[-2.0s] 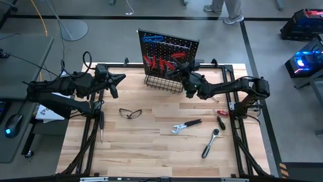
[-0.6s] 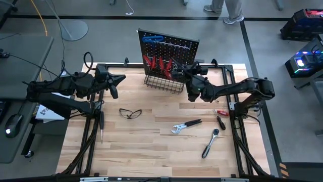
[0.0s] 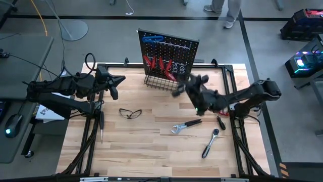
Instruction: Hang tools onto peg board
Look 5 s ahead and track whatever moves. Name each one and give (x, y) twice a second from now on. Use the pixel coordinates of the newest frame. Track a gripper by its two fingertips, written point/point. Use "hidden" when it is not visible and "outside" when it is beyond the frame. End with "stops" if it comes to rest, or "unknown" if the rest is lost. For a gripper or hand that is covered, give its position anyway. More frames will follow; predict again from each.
red-handled pliers: (171, 77) (171, 77) (171, 73) (170, 67) (170, 66) (170, 66) (170, 66) (171, 65) stops
robot's right gripper: (177, 75)/(185, 71) (167, 88)/(167, 88) (170, 78)/(170, 78) (171, 68)/(171, 68) (168, 85)/(170, 83) (164, 82)/(171, 74) (167, 75)/(175, 68) (172, 69)/(173, 68) (169, 76)/(169, 76) (171, 77)/(173, 75) (171, 75)/(180, 71)

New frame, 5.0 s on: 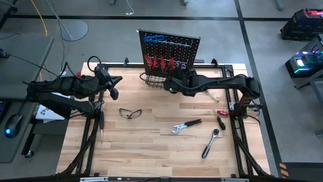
black pegboard with basket: (168, 59) (168, 58) (168, 58) (166, 59) (160, 68) (157, 74) stops
red-handled pliers: (172, 64) (172, 63) (174, 62) (174, 63) (173, 67) (172, 70) (172, 70) (172, 70) (171, 71) (173, 75) (177, 78)
robot's left gripper: (122, 77)/(122, 77) (122, 78)/(122, 78) (122, 77)/(122, 77) (122, 77)/(122, 77) (122, 78)/(122, 78) (133, 81)/(133, 81) (131, 93)/(131, 93) (137, 99)/(137, 99) (145, 93)/(145, 93) stops
robot's right gripper: (171, 75)/(180, 71) (169, 72)/(178, 67) (172, 68)/(179, 66) (175, 69)/(177, 68) (173, 72)/(174, 72) (171, 75)/(173, 74) (172, 75)/(173, 75) (172, 76)/(173, 75) (172, 77)/(173, 76) (173, 80)/(174, 80) (173, 84)/(175, 83)

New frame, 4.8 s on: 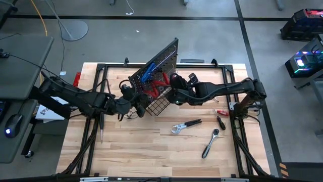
red-handled pliers: (174, 77) (180, 80) (187, 84) (190, 89) (183, 103) (176, 114) (173, 119) (172, 116) (166, 110) (160, 103) (163, 98)
robot's left gripper: (146, 94)/(146, 94) (146, 94)/(146, 94) (145, 94)/(145, 94) (142, 93)/(142, 93) (134, 112)/(134, 112) (158, 119)/(157, 125) (176, 121)/(177, 128) (175, 118)/(175, 119) (171, 117)/(171, 117) (163, 107)/(163, 107) (167, 102)/(167, 102)
robot's right gripper: (174, 82)/(175, 81) (175, 85)/(176, 84) (184, 85)/(185, 84) (191, 94)/(191, 93) (185, 115)/(185, 114) (175, 119)/(175, 118) (176, 124)/(176, 123) (176, 123)/(176, 122) (182, 129)/(182, 118) (178, 116)/(181, 106) (169, 104)/(171, 95)

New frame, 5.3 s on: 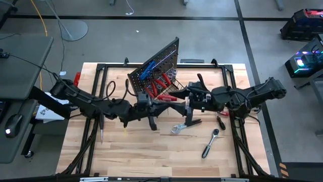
red-handled pliers: (166, 98) (166, 95) (166, 95) (166, 95) (167, 95) (170, 95) (178, 93) (187, 78) (186, 67) (179, 66) (174, 67)
robot's left gripper: (170, 104)/(170, 104) (171, 101)/(171, 101) (171, 100)/(171, 100) (172, 99)/(172, 99) (172, 100)/(172, 100) (172, 102)/(173, 102) (158, 107)/(159, 112) (141, 113)/(142, 116) (132, 98)/(134, 101) stops
robot's right gripper: (167, 103)/(169, 94) (167, 100)/(168, 93) (167, 96)/(167, 93) (166, 99)/(167, 95) (166, 99)/(167, 96) (166, 98)/(166, 97) (176, 91)/(176, 90) (182, 82)/(183, 82) (179, 63)/(180, 62) (173, 62)/(174, 62) (170, 66)/(171, 66)

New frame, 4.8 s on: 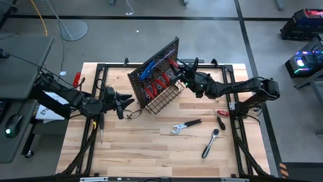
red-handled pliers: (175, 65) (172, 70) (171, 74) stops
robot's right gripper: (171, 64)/(172, 63) (168, 68)/(174, 64) (175, 72)/(182, 67) (186, 103)/(192, 99) (213, 108)/(222, 110) (216, 106)/(224, 111) (219, 107)/(225, 112) (203, 108)/(211, 110) (217, 109)/(224, 113) (218, 108)/(226, 112) (214, 113)/(222, 114)

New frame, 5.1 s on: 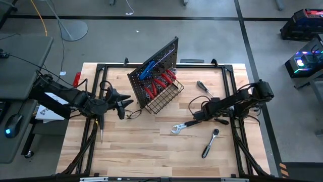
small black screwdriver: (219, 120) (210, 124) (207, 125) (209, 125) (209, 125) (209, 125) (209, 125) (207, 128) (206, 131) stops
red-handled screwdriver: hidden (221, 112) (221, 112) (221, 112) (219, 113) (218, 114) (218, 114) (208, 120) (202, 124) stops
adjustable wrench: (186, 125) (186, 125) (186, 125) (186, 125) (186, 125) (186, 125) (186, 125) (183, 128) (181, 130) stops
robot's right gripper: (214, 114)/(222, 114) (202, 110)/(210, 112) (207, 103)/(213, 108) (218, 102)/(225, 107) (213, 105)/(220, 110) (190, 107)/(197, 111) (213, 104)/(221, 107) (200, 113)/(208, 115) (191, 126)/(199, 124) (196, 127)/(201, 121) (201, 124)/(202, 122)

